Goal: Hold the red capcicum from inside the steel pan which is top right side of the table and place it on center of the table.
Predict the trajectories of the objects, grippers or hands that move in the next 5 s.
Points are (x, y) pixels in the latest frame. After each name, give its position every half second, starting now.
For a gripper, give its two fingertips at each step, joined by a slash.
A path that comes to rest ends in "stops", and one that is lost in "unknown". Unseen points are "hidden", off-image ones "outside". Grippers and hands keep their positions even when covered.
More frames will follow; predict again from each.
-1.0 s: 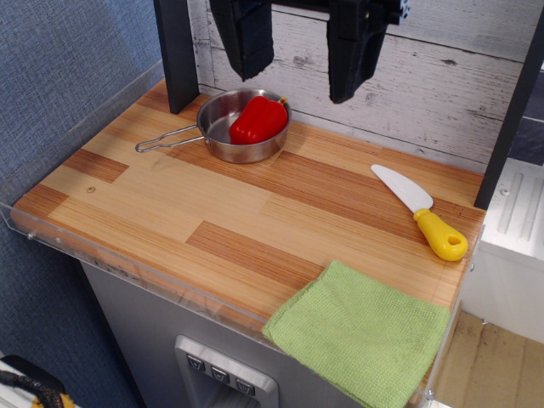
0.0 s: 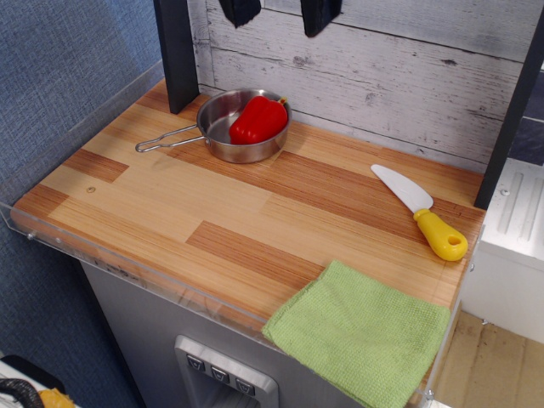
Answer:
red bell pepper: (258, 121) (258, 121) (258, 121) (258, 121) (258, 121) (249, 121) (246, 128) (239, 108) (210, 55) (286, 110) (345, 177)
steel pan: (239, 127) (239, 127) (239, 127) (239, 127) (239, 127) (236, 128) (237, 138) stops
black robot gripper: (243, 23)/(315, 33) (209, 18)/(270, 26) (181, 31)/(232, 38) (191, 81)/(240, 90) (207, 117)/(257, 126) (217, 131)/(268, 139) (218, 148)/(267, 152) (212, 128)/(263, 134) (183, 82)/(238, 86) (256, 132)/(312, 141) (311, 193)/(367, 210)

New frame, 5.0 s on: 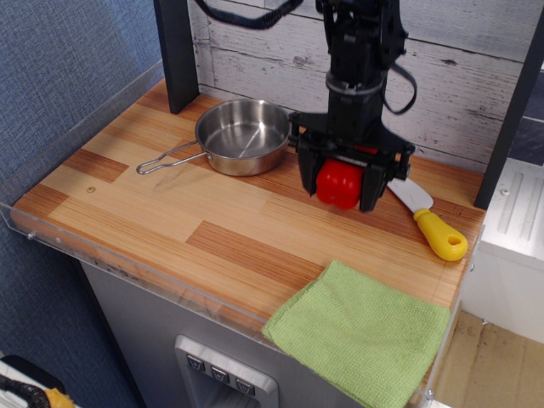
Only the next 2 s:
red bell pepper: (345, 177) (329, 191) (326, 164) (328, 160) (328, 160)
black robot gripper: (311, 193)/(367, 210) (296, 206)/(349, 224) (295, 183)/(344, 196) (280, 180)/(337, 195) (246, 112)/(315, 121)

